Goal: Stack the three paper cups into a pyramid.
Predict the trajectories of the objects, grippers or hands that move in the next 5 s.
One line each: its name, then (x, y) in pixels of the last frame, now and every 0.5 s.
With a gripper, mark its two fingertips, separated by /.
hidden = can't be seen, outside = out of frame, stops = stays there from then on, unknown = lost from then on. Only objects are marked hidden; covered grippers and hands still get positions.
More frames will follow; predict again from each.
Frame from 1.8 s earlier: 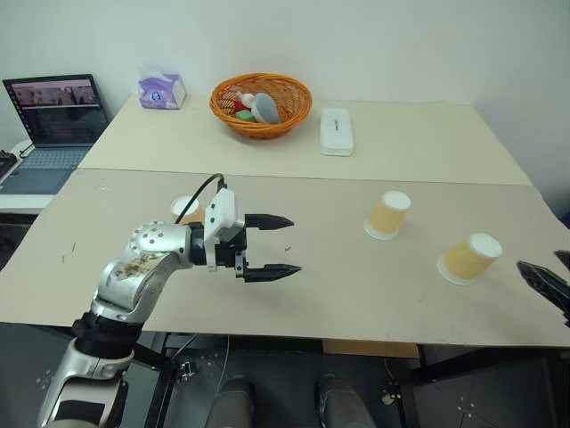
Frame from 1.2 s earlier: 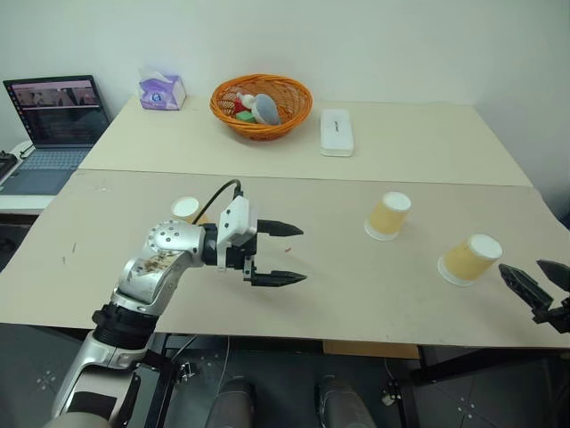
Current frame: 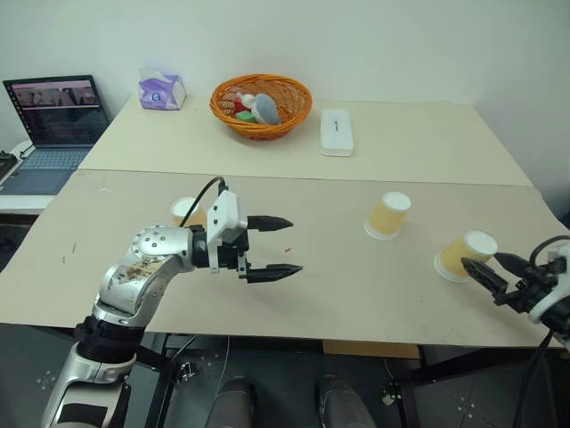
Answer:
yellow paper cup: (466, 256) (466, 253) (460, 236) (419, 183) (313, 210) (271, 229) (275, 230) (281, 232) stops
left gripper: (293, 225)/(303, 267) (286, 221)/(299, 264) (271, 226)/(287, 266) (248, 251)/(267, 289) (228, 244)/(253, 278) (222, 242)/(248, 273) (229, 238)/(255, 269) (232, 236)/(258, 267) (249, 234)/(271, 266) (267, 243)/(284, 281) (267, 243)/(284, 281)
right gripper: (493, 254)/(460, 259) (490, 242)/(458, 247) (483, 219)/(451, 227) (447, 159)/(418, 179) (330, 186)/(311, 210) (282, 205)/(266, 232) (284, 209)/(268, 232) (289, 204)/(279, 227) (362, 188)/(348, 211) (458, 192)/(427, 204) (428, 201)/(402, 211)

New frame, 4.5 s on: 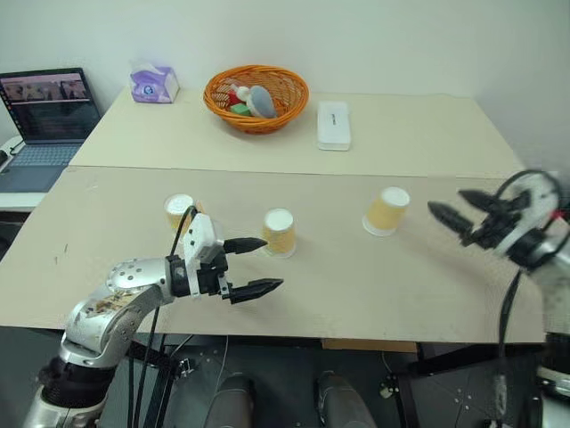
yellow paper cup: (387, 215) (390, 213) (390, 213) (390, 213) (383, 208) (350, 209) (330, 232) (320, 235) stops
left gripper: (267, 243)/(284, 281) (267, 243)/(284, 281) (263, 239)/(281, 275) (263, 235)/(283, 271) (260, 228)/(282, 261) (255, 225)/(280, 257) (255, 219)/(283, 252) (255, 218)/(282, 250) (253, 213)/(282, 243) (251, 204)/(281, 230) (204, 218)/(237, 225)
right gripper: (458, 192)/(427, 204) (428, 201)/(402, 211) (414, 193)/(388, 205) (407, 193)/(380, 205) (399, 189)/(376, 202) (367, 186)/(346, 204) (342, 209)/(325, 230) (330, 212)/(313, 234) (336, 213)/(320, 238) (364, 218)/(359, 237) (386, 193)/(378, 213)

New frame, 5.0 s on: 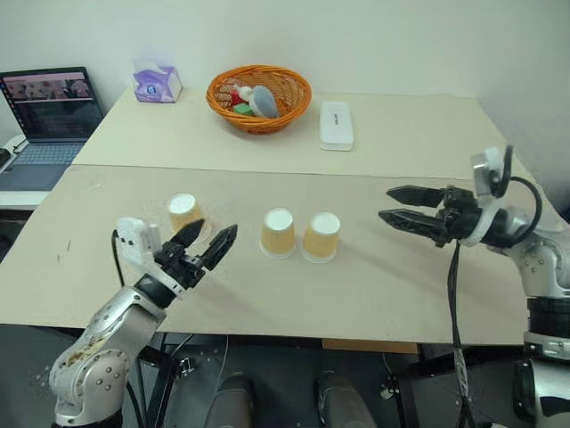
yellow paper cup: (191, 218) (191, 218) (191, 218) (191, 218) (191, 217) (194, 185) (273, 161) (316, 178) (305, 196) (308, 199) (309, 202)
left gripper: (204, 218)/(237, 225) (159, 209)/(199, 206) (163, 204)/(202, 202) (169, 201)/(207, 199) (172, 205)/(209, 204) (173, 172)/(207, 170) (256, 136)/(284, 155) (303, 145)/(324, 173) (297, 166)/(315, 193) (302, 169)/(319, 195) (293, 152)/(312, 179)
right gripper: (386, 193)/(378, 213) (347, 199)/(345, 231) (351, 197)/(347, 227) (354, 198)/(349, 226) (355, 200)/(350, 227) (356, 197)/(350, 225) (360, 199)/(354, 228) (365, 200)/(357, 227) stops

